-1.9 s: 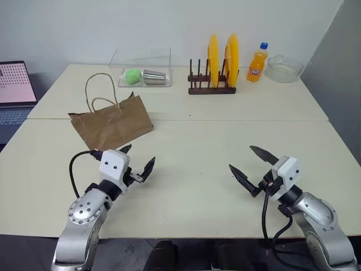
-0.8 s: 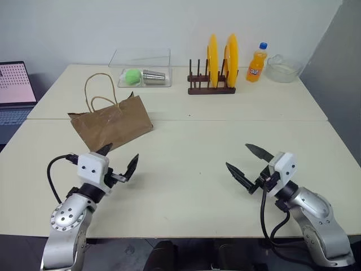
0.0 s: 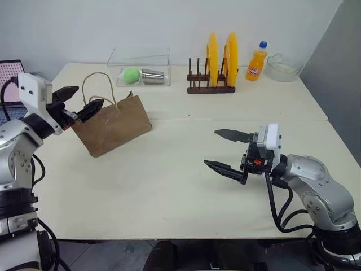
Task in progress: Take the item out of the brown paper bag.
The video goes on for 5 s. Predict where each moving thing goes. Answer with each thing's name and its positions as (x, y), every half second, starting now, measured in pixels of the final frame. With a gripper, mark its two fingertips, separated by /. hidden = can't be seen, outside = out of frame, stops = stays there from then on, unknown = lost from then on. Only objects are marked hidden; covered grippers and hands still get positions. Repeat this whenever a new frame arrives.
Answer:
brown paper bag: (112, 121) (112, 121) (112, 121) (112, 121) (113, 120) (118, 118) (146, 116) (180, 113) (195, 116) (190, 124) (187, 125)
left gripper: (79, 87)/(104, 100) (78, 104)/(100, 118) (85, 95)/(102, 106) (92, 85)/(104, 94) (105, 81)/(109, 86) (122, 71)/(123, 74) (154, 67)/(155, 69) (190, 63)/(191, 65) (209, 70)/(209, 73) (204, 85)/(204, 87) (193, 86)/(195, 93)
right gripper: (214, 132)/(204, 160) (217, 135)/(206, 164) (215, 134)/(205, 164) (213, 133)/(204, 164) (215, 133)/(205, 164) (220, 133)/(210, 164) (230, 139)/(219, 168) (242, 149)/(229, 176) (248, 155)/(234, 181) (249, 157)/(235, 183) (248, 150)/(233, 177)

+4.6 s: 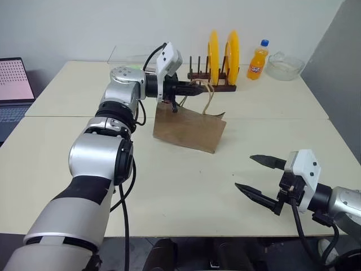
brown paper bag: (189, 125) (187, 125) (184, 125) (184, 125) (184, 125) (184, 125) (184, 125) (182, 128) (176, 142) (175, 163) (175, 163)
left gripper: (202, 88)/(203, 90) (190, 85)/(193, 94) (178, 82)/(184, 97) (165, 96)/(168, 109) (152, 119)/(155, 126) (140, 142)/(141, 144) (139, 146)/(140, 148) (137, 151)/(138, 153) (135, 160)/(135, 163) (136, 173)/(134, 179) (143, 201)/(134, 223)
right gripper: (249, 157)/(235, 183) (248, 148)/(232, 175) (246, 140)/(230, 167) (244, 131)/(229, 156) (242, 119)/(229, 139) (239, 106)/(228, 123) (214, 103)/(210, 111) (194, 115)/(195, 118) (196, 145)/(197, 148) (201, 145)/(202, 153) (211, 169)/(213, 197)

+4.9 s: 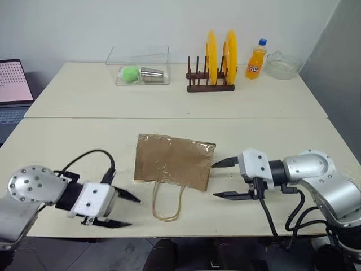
brown paper bag: (175, 163) (175, 163) (175, 163) (175, 163) (175, 163) (179, 152) (180, 149) (182, 148) stops
left gripper: (141, 202)/(133, 224) (151, 198)/(142, 219) (161, 195)/(151, 214) (169, 193)/(160, 209) (175, 190)/(170, 200) (186, 165)/(183, 170) (188, 157)/(186, 160) (188, 155)/(188, 158) (189, 155)/(188, 159) (189, 147)/(189, 150) (191, 115)/(191, 117)
right gripper: (211, 167)/(213, 194) (212, 178)/(214, 206) (214, 189)/(215, 217) (215, 196)/(216, 225) (215, 195)/(215, 225) (212, 189)/(215, 217) (199, 185)/(204, 210) (182, 178)/(188, 198) (174, 182)/(180, 199) (181, 191)/(183, 195) (184, 193)/(186, 195)

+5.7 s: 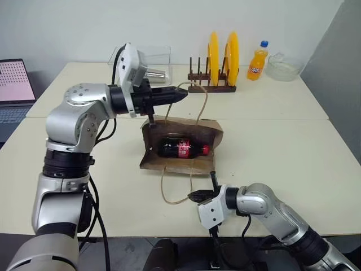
brown paper bag: (181, 145) (181, 147) (180, 146) (179, 141) (179, 142) (178, 142) (179, 145) (180, 146) (183, 141) (197, 129) (210, 142)
cola bottle with red label: (182, 148) (181, 148) (180, 148) (180, 146) (180, 147) (180, 147) (180, 148) (179, 150) (181, 146) (185, 138) (202, 111)
left gripper: (187, 91)/(188, 94) (183, 109)/(184, 112) (183, 104)/(183, 107) (182, 93)/(182, 95) (182, 93)/(182, 96) (183, 93)/(184, 96) (185, 93)/(185, 96) (187, 94)/(187, 97) (184, 98)/(185, 101) (184, 99)/(184, 102) (188, 97)/(188, 100)
right gripper: (187, 195)/(188, 197) (195, 172)/(196, 198) (180, 138)/(173, 172) (176, 137)/(172, 163) (173, 135)/(170, 156) (162, 134)/(160, 154) (163, 138)/(162, 156) (164, 141)/(162, 157) (166, 136)/(164, 155) (169, 124)/(167, 152) (196, 94)/(190, 133)

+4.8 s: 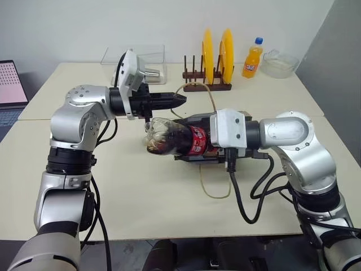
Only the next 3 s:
brown paper bag: (209, 138) (212, 147) (205, 155) (202, 155) (197, 141) (197, 127) (202, 121)
cola bottle with red label: (186, 139) (227, 69) (275, 124) (281, 153) (282, 156) stops
left gripper: (186, 98)/(187, 100) (190, 96)/(191, 99) (193, 94)/(194, 97) (194, 94)/(194, 97) (180, 85)/(181, 88) (171, 73)/(175, 79) (160, 59)/(177, 77)
right gripper: (173, 120)/(174, 158) (232, 55)/(213, 96) (271, 112)/(261, 130) (276, 141)/(269, 158) (258, 135)/(249, 163) (244, 121)/(232, 152) (248, 113)/(233, 142)

